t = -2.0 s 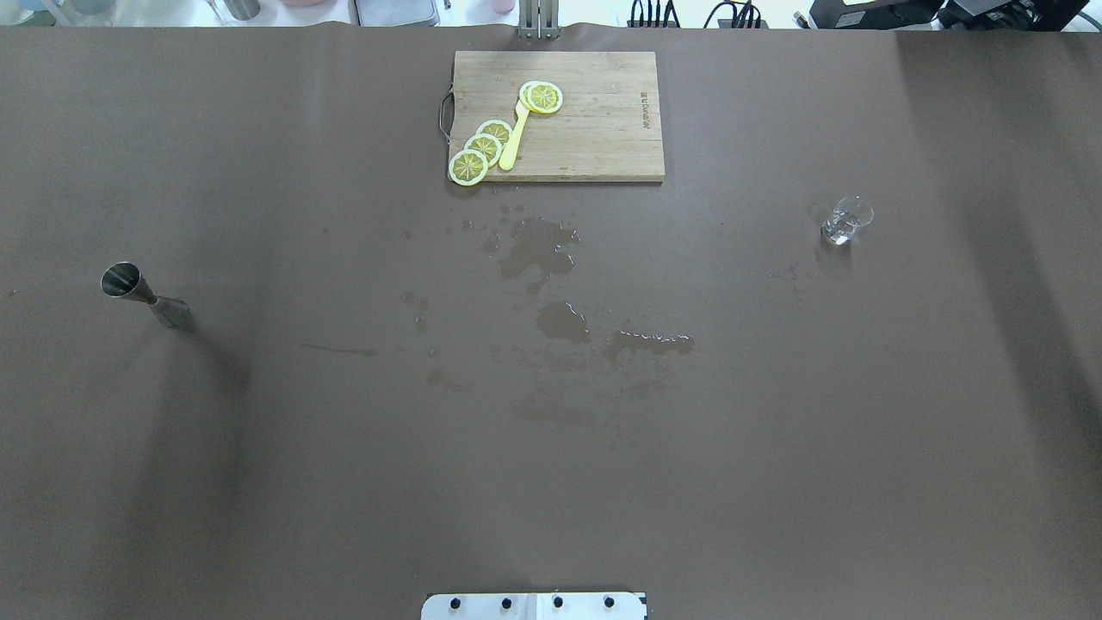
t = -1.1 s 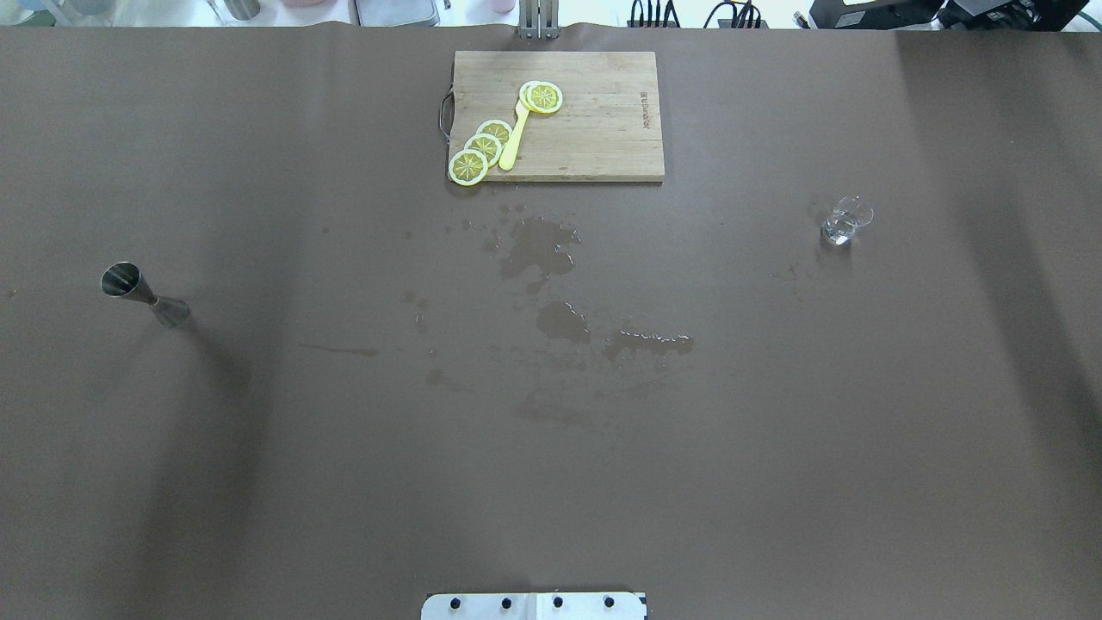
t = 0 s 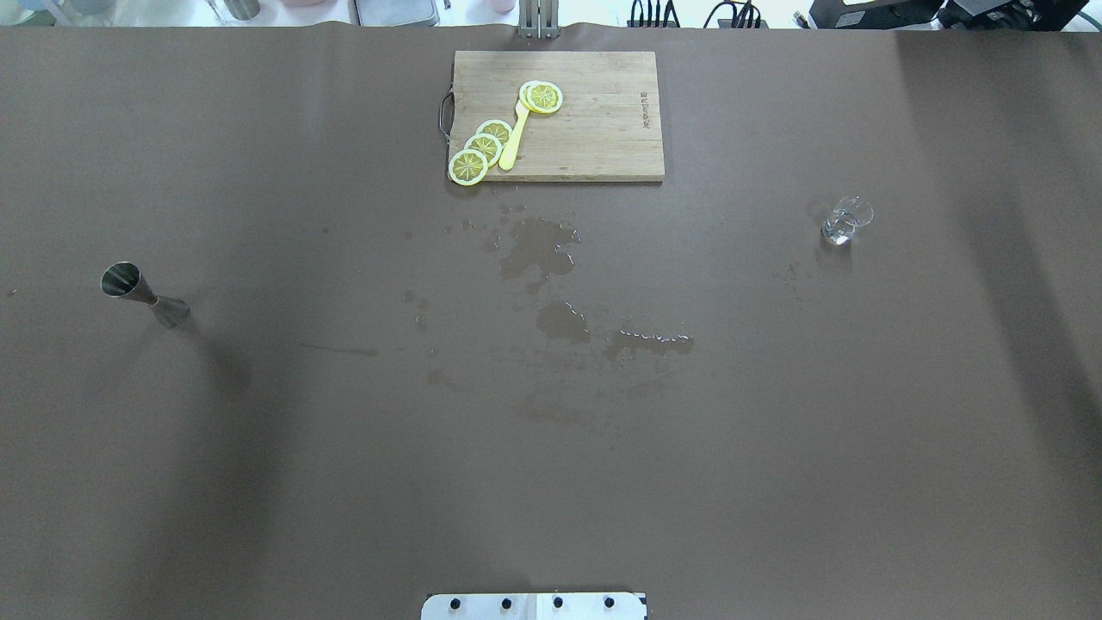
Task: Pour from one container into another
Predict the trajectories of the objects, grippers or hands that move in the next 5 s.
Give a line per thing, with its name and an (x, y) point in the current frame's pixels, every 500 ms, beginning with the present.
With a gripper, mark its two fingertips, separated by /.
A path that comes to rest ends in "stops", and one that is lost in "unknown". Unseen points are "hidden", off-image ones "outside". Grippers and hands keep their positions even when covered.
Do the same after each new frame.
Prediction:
robot's right gripper: outside outside outside outside outside outside outside outside (1072, 199)/(1100, 169) (1006, 246)/(1020, 205) (982, 230)/(989, 178)

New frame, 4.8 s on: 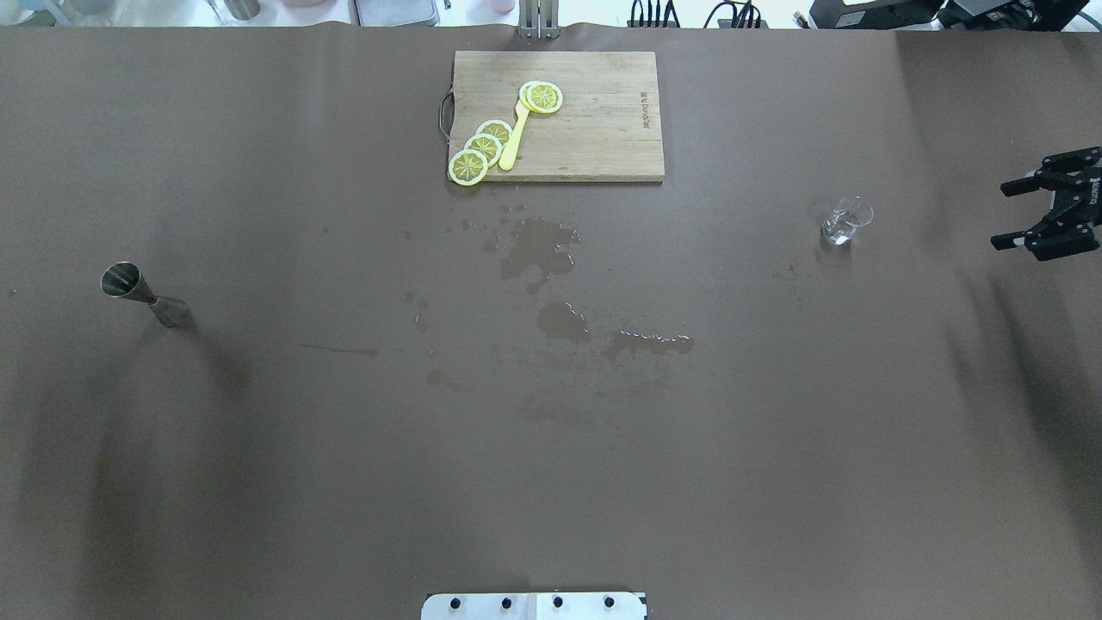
small clear glass measuring cup: (845, 220) (845, 220) (845, 220) (845, 220) (845, 220) (845, 220) (845, 220) (851, 214) (877, 182) (895, 137) (875, 94)
robot's left gripper: outside outside outside outside/(37, 306) outside/(69, 351) (30, 351)/(98, 356) (49, 353)/(110, 353) (88, 342)/(140, 338) (89, 328)/(154, 323) (106, 315)/(172, 307) (119, 288)/(164, 281)
robot's right gripper: (993, 242)/(1003, 193) (944, 216)/(949, 164) (898, 228)/(901, 177) (870, 234)/(872, 182) (852, 236)/(855, 185) (842, 238)/(844, 193) (841, 243)/(843, 202) (842, 236)/(844, 209) (869, 200)/(873, 172) (888, 154)/(894, 125) (869, 111)/(876, 81)

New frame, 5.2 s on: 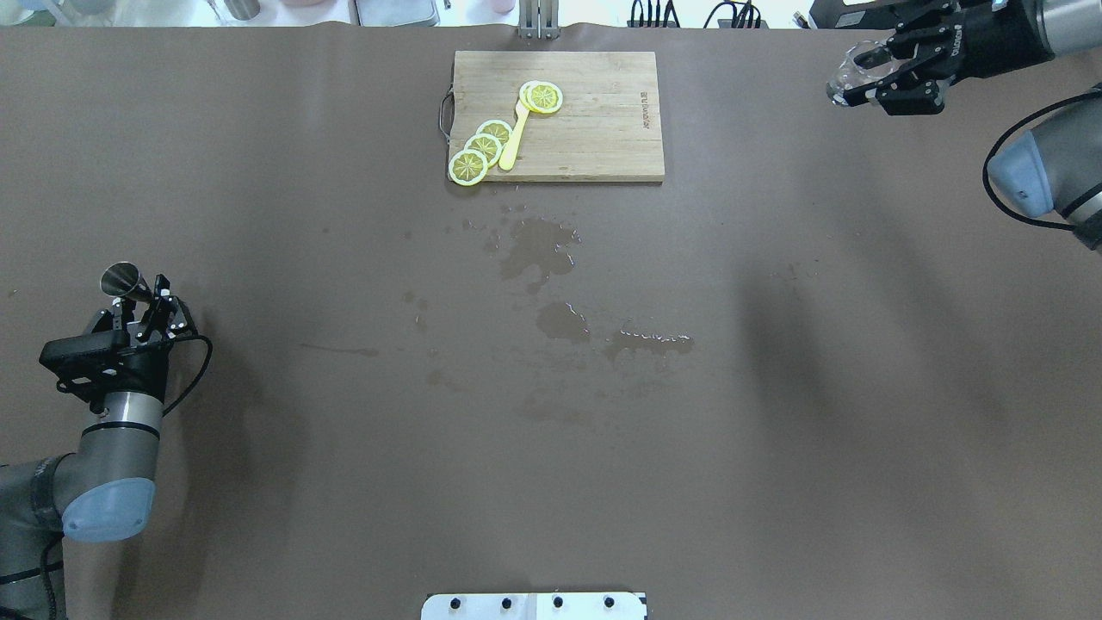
steel jigger: (146, 296) (155, 288) (190, 267) (281, 208) (372, 150) (424, 124) (435, 139) (451, 153) (480, 166) (530, 192) (580, 217)
small clear glass measuring cup: (857, 76) (794, 91) (785, 114) (760, 142) (736, 170) (723, 188) (718, 203) (698, 226) (690, 244) (707, 261) (724, 278)
robot's left gripper: (134, 282)/(162, 277) (156, 277)/(171, 275) (239, 220)/(254, 222) (360, 141)/(375, 145) (407, 114)/(422, 119) (424, 120)/(438, 126) (433, 136)/(447, 142) (445, 149)/(459, 155) (475, 161)/(489, 167) (540, 208)/(553, 216) (597, 223)/(610, 233)
robot's right gripper: (845, 99)/(853, 68) (778, 119)/(787, 85) (760, 158)/(768, 124) (726, 197)/(735, 161) (714, 202)/(724, 163) (712, 221)/(723, 180) (705, 237)/(715, 195) (684, 257)/(694, 215) (672, 277)/(680, 235) (691, 307)/(698, 262) (723, 319)/(727, 272)

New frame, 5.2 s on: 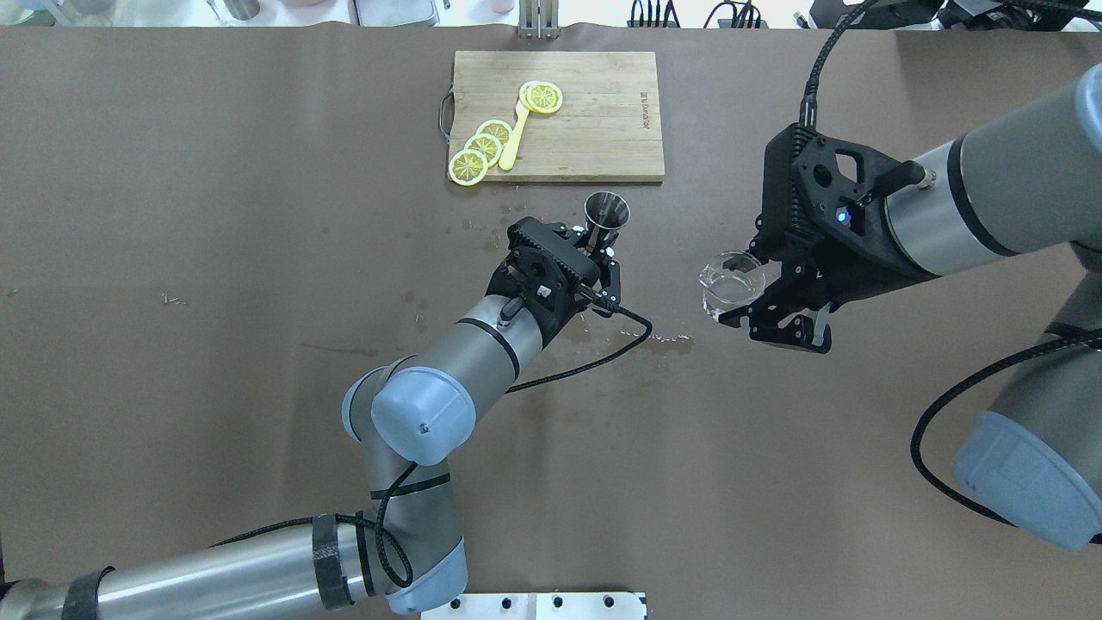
steel jigger: (603, 229) (626, 249) (625, 251) (623, 251) (623, 251) (622, 250) (622, 250) (622, 248) (623, 246) (623, 246) hidden
small clear glass measuring cup: (732, 286) (766, 238) (749, 222) (728, 212) (718, 208) (709, 203) (691, 192) (681, 187) (688, 190) (692, 195) hidden
robot's right gripper: (732, 310)/(734, 264) (764, 269)/(763, 225) (748, 249)/(745, 206) (730, 248)/(725, 206) (725, 245)/(718, 203) (721, 240)/(714, 199) (704, 226)/(697, 186) (694, 222)/(687, 183) (708, 228)/(699, 189) (718, 230)/(704, 191) (688, 227)/(675, 191)

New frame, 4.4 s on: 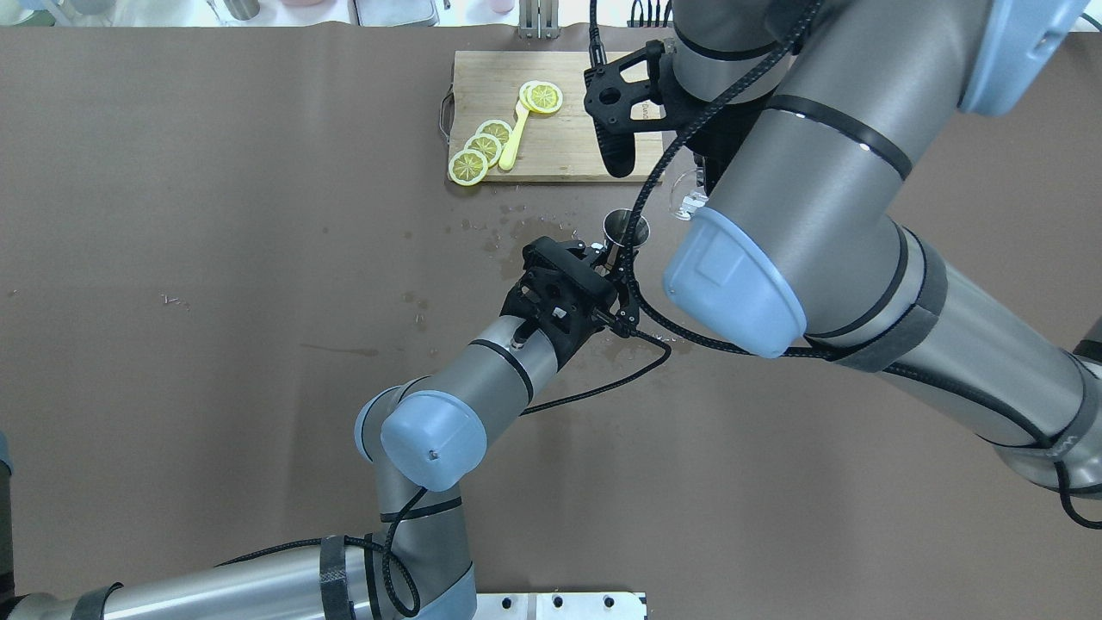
robot's right gripper: (718, 230)/(706, 191) (695, 228)/(682, 191) (683, 227)/(670, 192) (691, 240)/(676, 205) (695, 243)/(680, 209) (687, 233)/(672, 201) (681, 226)/(667, 194) (682, 228)/(668, 197) (679, 232)/(662, 200) (704, 215)/(685, 181) (788, 183)/(769, 143)

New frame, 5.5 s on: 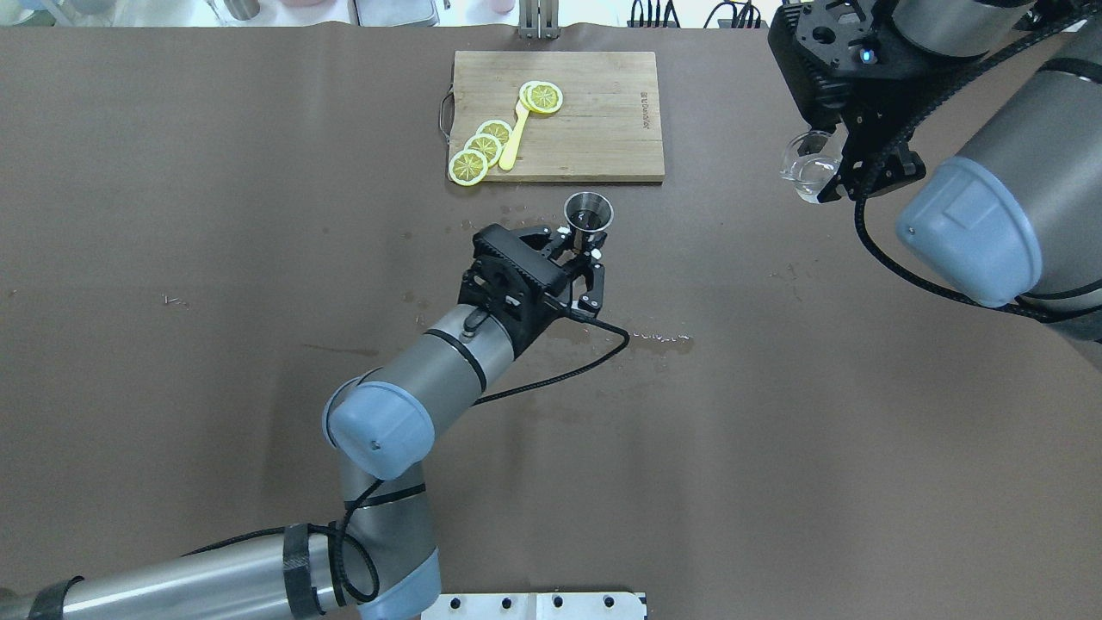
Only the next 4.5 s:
steel jigger: (587, 231) (440, 205) (211, 194) (67, 210) (45, 237) (34, 266) (67, 306) (95, 340) (107, 350) (118, 359)
small clear glass measuring cup: (813, 167) (844, 188) (865, 206) (864, 222) (855, 244) (845, 265) (833, 280) (822, 294) (817, 298) (814, 300)
robot's left gripper: (591, 228)/(604, 238) (457, 204)/(470, 213) (221, 175)/(236, 184) (48, 177)/(66, 183) (14, 213)/(31, 215) (65, 263)/(81, 265) (89, 299)/(105, 299) (102, 322)/(118, 322) (116, 333)/(132, 332) (121, 341)/(139, 339)
robot's right gripper: (822, 197)/(804, 157) (852, 223)/(835, 185) (866, 229)/(851, 194) (867, 248)/(852, 218) (855, 275)/(838, 246) (837, 293)/(820, 265) (831, 304)/(812, 275) (825, 312)/(807, 284) stops

